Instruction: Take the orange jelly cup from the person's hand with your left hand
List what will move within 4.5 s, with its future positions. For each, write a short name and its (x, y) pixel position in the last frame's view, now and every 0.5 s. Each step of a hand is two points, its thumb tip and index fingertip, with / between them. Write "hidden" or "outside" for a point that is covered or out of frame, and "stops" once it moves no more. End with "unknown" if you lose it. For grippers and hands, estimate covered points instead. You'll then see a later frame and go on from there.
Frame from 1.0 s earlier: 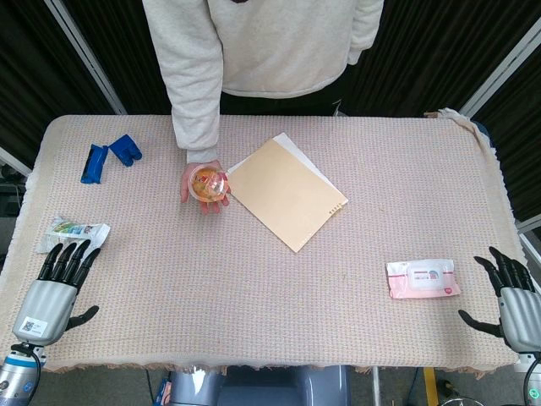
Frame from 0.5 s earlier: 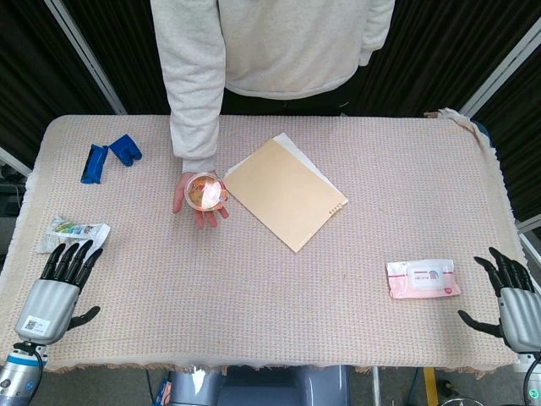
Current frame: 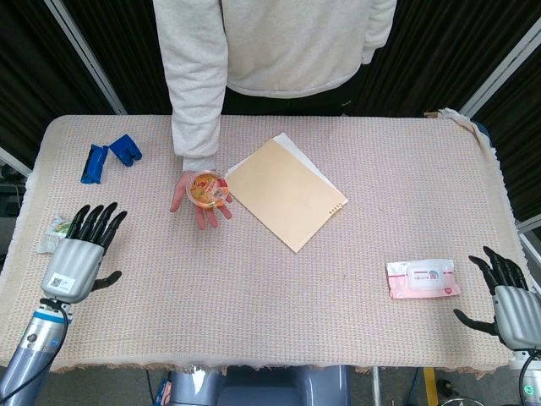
orange jelly cup: (207, 189) (205, 188) (205, 184) (205, 183) (203, 186) (208, 190) (194, 220) (163, 270) (160, 284) (167, 281)
left robot hand: (121, 273)/(127, 212) (169, 223)/(178, 177) (207, 200)/(213, 155) (208, 198)/(214, 160) (208, 201)/(212, 165) (216, 207)/(220, 171) (207, 236)/(209, 202) (173, 284)/(179, 253) (165, 301)/(177, 263) (166, 304)/(185, 251)
right robot hand: (454, 310)/(469, 256) (453, 310)/(467, 257) (456, 310)/(472, 257) (458, 311)/(474, 258) (460, 312)/(476, 259) (461, 312)/(478, 258) (463, 312)/(481, 259) (464, 313)/(484, 260) (466, 312)/(487, 260) (467, 313)/(489, 260)
person's hand: (172, 211)/(202, 228) (171, 207)/(201, 226) (170, 206)/(205, 224) (167, 204)/(204, 222) (167, 205)/(203, 223) (168, 207)/(203, 225) (166, 204)/(202, 222) (167, 198)/(203, 218) (167, 194)/(203, 213) (167, 193)/(202, 212)

